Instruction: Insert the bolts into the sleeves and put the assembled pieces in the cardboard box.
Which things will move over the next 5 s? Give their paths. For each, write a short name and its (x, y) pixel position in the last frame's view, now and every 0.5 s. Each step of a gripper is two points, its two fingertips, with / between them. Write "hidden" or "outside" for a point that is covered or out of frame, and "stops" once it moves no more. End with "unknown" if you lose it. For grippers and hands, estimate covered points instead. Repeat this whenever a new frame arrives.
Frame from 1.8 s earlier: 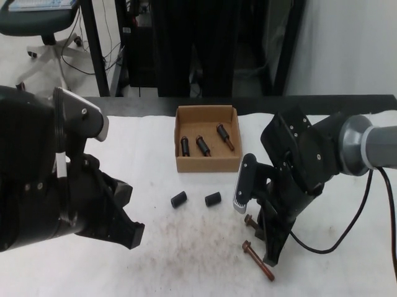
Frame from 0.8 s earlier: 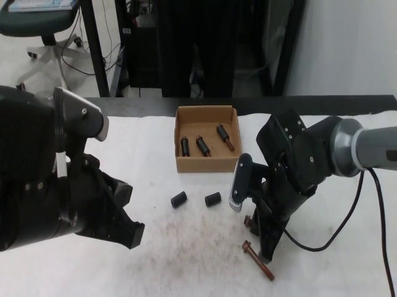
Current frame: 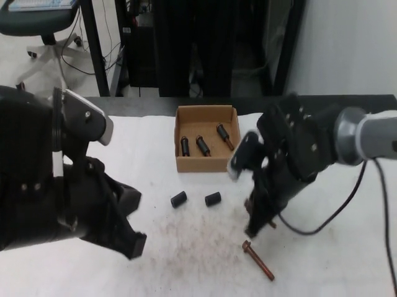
rusty bolt: (261, 214) (285, 183) (309, 167) (328, 174) (327, 177) (327, 182) (327, 183) (327, 183) (325, 202) (323, 213) (321, 210)
left gripper: (137, 202)/(132, 192) (181, 186)/(173, 175) (212, 183)/(202, 172) (222, 197)/(213, 185) (223, 195)/(213, 184) (211, 196)/(202, 183) (212, 200)/(203, 187) (214, 202)/(207, 189) (213, 207)/(207, 194) stops
right gripper: (252, 213)/(258, 207) (278, 177)/(282, 169) (302, 158)/(305, 148) (320, 165)/(323, 155) (320, 168)/(323, 157) (318, 172)/(322, 161) (318, 173)/(322, 161) (318, 173)/(322, 161) (317, 192)/(320, 182) (315, 203)/(319, 193) (314, 200)/(317, 190)

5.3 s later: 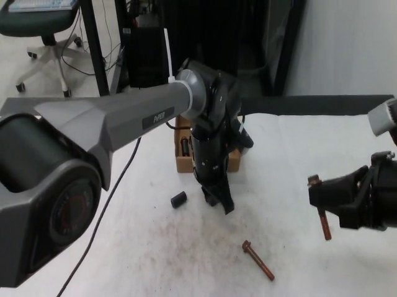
rusty bolt: (321, 207) (312, 127) (304, 46) (240, 69) (231, 73) (217, 89) (206, 104) (209, 101) (207, 107) (207, 113) (205, 113)
black sleeve: (213, 199) (196, 154) (178, 110) (194, 161) (200, 147) (205, 167) (206, 171) (206, 167) (207, 173) (206, 159) (204, 146)
left gripper: (215, 204)/(210, 196) (201, 162)/(193, 151) (186, 120)/(177, 107) (200, 172)/(192, 156) (206, 161)/(197, 142) (210, 183)/(202, 159) (211, 186)/(204, 162) (211, 182)/(203, 160) (212, 187)/(204, 166) (212, 171)/(203, 151) (210, 157)/(200, 138)
right gripper: (313, 197)/(317, 187) (310, 115)/(314, 102) (306, 32)/(312, 18) (236, 57)/(246, 40) (227, 62)/(236, 45) (212, 79)/(220, 61) (201, 94)/(209, 75) (204, 92)/(212, 73) (201, 98)/(210, 79) (201, 104)/(209, 85) (201, 104)/(209, 84)

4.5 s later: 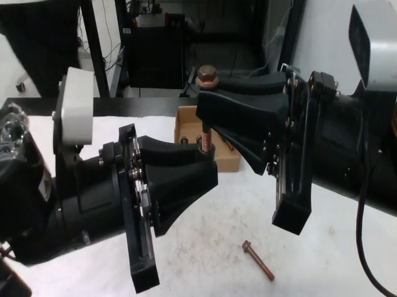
rusty bolt: (207, 113) (205, 113) (203, 118) (190, 122) (161, 75) (189, 96) (207, 94) (207, 113) (208, 132) (208, 140) (208, 140)
black sleeve: (206, 159) (204, 146) (201, 134) (191, 115) (162, 69) (191, 90) (207, 89) (208, 110) (210, 130) (210, 139) (210, 139)
left gripper: (212, 171)/(203, 151) (210, 157)/(200, 138) (209, 145)/(198, 126) (198, 125)/(187, 108) (171, 76)/(157, 63) (198, 97)/(186, 86) (213, 88)/(201, 78) (212, 89)/(198, 78) (212, 90)/(195, 78) (170, 128)/(156, 117) (99, 191)/(92, 180)
right gripper: (201, 104)/(209, 85) (201, 104)/(209, 84) (200, 105)/(210, 84) (198, 107)/(212, 79) (211, 90)/(223, 77) (264, 101)/(268, 88) (300, 82)/(306, 70) (298, 100)/(303, 88) (297, 117)/(301, 107) (294, 138)/(297, 127) (290, 160)/(293, 149)

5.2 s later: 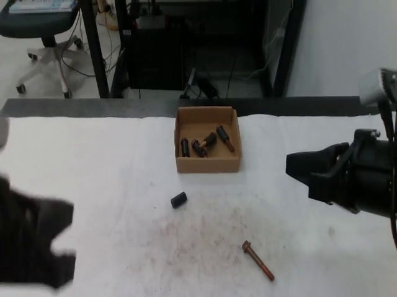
rusty bolt: (258, 260) (258, 260) (258, 260) (258, 260) (258, 260) (258, 260) (258, 260) (258, 260) (258, 259) (257, 251) (257, 243)
left gripper: (71, 216)/(67, 205) (98, 247)/(94, 238) (101, 233)/(97, 223) (100, 231)/(96, 221) (102, 234)/(98, 224) (106, 240)/(103, 231) (106, 240)/(103, 231) (106, 240)/(103, 231) (107, 240)/(104, 231) (110, 241)/(107, 231) (114, 241)/(110, 231)
right gripper: (288, 168)/(291, 158) (260, 160)/(264, 151) (247, 185)/(255, 177) (252, 212)/(261, 204) (253, 232)/(263, 222) (252, 242)/(263, 231) (253, 252)/(263, 242) (252, 257)/(262, 248) (251, 260)/(260, 251) (250, 251)/(258, 243) (249, 242)/(256, 235)

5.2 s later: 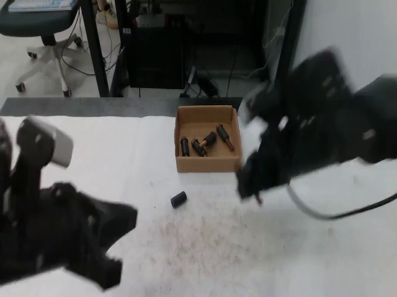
rusty bolt: (249, 184) (287, 107) (308, 85) (309, 84) (309, 84) (309, 85) (309, 85) (308, 90) (305, 104) stops
left gripper: (135, 220)/(131, 209) (177, 188)/(168, 178) (192, 181)/(183, 171) (191, 196)/(181, 185) (187, 197)/(178, 186) (184, 199)/(175, 187) (183, 207)/(175, 195) (179, 209)/(172, 196) (181, 206)/(174, 195) (184, 207)/(177, 196) (184, 204)/(177, 196)
right gripper: (240, 179)/(246, 172) (277, 99)/(281, 89) (299, 76)/(303, 65) (300, 75)/(305, 63) (300, 76)/(305, 64) (300, 77)/(305, 64) (300, 77)/(305, 65) (299, 82)/(303, 71) (296, 96)/(301, 85) stops

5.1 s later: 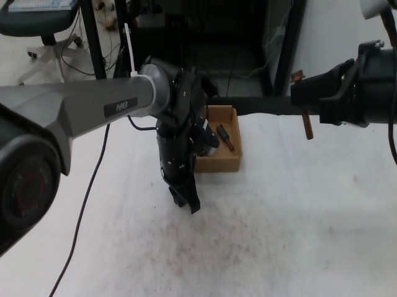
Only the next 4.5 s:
rusty bolt: (303, 105) (311, 72) hidden (272, 1) (221, 20) (187, 36) (187, 41) (187, 47) (185, 50) (183, 54)
black sleeve: (182, 199) (215, 99) (211, 78) (194, 93) (192, 119) (196, 120) (195, 113) (194, 105) (190, 87) (186, 78)
left gripper: (184, 204)/(177, 196) (220, 105)/(211, 96) (215, 85)/(206, 73) (201, 100)/(190, 88) (199, 128)/(188, 113) (204, 131)/(192, 115) (203, 123)/(191, 107) (202, 115)/(189, 99) (199, 96)/(186, 81) (196, 87)/(182, 72)
right gripper: (295, 97)/(300, 85) (303, 62)/(308, 53) outside outside (177, 15)/(185, 0) (176, 19)/(184, 3) (176, 25)/(184, 9) (175, 32)/(183, 15) (174, 35)/(182, 17) (172, 40)/(183, 16)

